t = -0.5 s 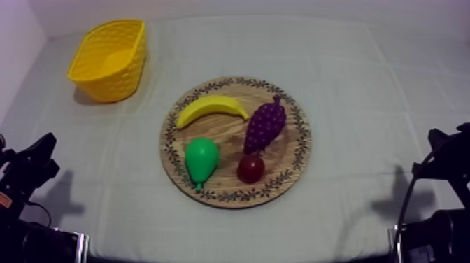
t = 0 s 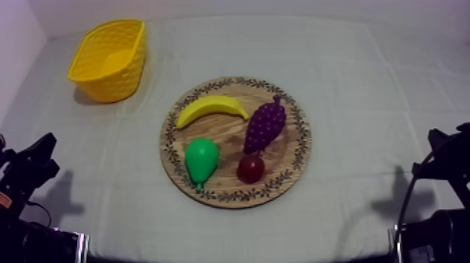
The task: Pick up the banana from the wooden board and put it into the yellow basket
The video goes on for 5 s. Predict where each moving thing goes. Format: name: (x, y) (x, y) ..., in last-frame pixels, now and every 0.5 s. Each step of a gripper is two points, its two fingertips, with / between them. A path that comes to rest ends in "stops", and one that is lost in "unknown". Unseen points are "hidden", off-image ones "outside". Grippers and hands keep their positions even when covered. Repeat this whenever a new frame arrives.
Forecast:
yellow banana: (211, 107) (211, 107) (211, 107) (211, 107) (211, 107) (211, 107) (211, 107) (211, 107) (211, 107) (208, 88) (203, 65)
robot's left gripper: (54, 138)/(54, 138) (54, 138)/(54, 138) (54, 138)/(54, 138) (49, 123)/(49, 123) (64, 40)/(64, 40) (165, 27)/(165, 27) (176, 87)/(178, 90) (171, 90)/(188, 119) (183, 88)/(198, 114) (200, 97)/(212, 118) (199, 106)/(207, 117)

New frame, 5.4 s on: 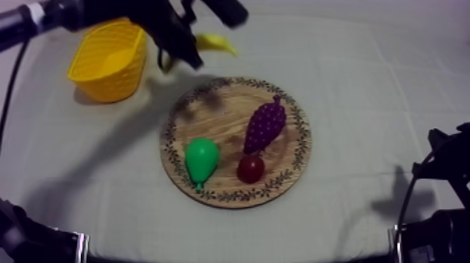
yellow banana: (200, 46) (170, 52) (140, 58) (109, 63) (113, 63) (116, 62) stops
robot's left gripper: (185, 56)/(194, 65) (109, 11)/(119, 17) (91, 49)/(101, 52) (98, 57)/(109, 60) (95, 51)/(108, 56) (95, 51)/(105, 55) (80, 65)/(80, 65) (58, 135)/(58, 135) (46, 141)/(46, 141) stops

